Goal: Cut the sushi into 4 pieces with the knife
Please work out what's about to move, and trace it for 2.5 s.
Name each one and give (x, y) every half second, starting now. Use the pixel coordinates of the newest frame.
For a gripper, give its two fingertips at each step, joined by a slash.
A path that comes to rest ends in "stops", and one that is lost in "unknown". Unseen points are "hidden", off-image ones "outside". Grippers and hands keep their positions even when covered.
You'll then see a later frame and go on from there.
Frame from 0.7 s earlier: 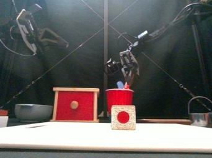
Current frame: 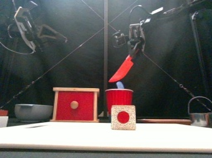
red plastic knife: (125, 67) (123, 50) (120, 55) (117, 59) (116, 60) (116, 60)
robot's left gripper: (60, 44)/(60, 44) (60, 41)/(59, 37) (62, 47)/(59, 40) (72, 55)/(67, 45) (83, 70)/(79, 63) (87, 74)/(84, 67)
robot's right gripper: (129, 57)/(129, 58) (133, 42)/(133, 43) (140, 40)/(140, 41) (136, 53)/(135, 54) (134, 50)/(134, 51) (134, 52)/(134, 53)

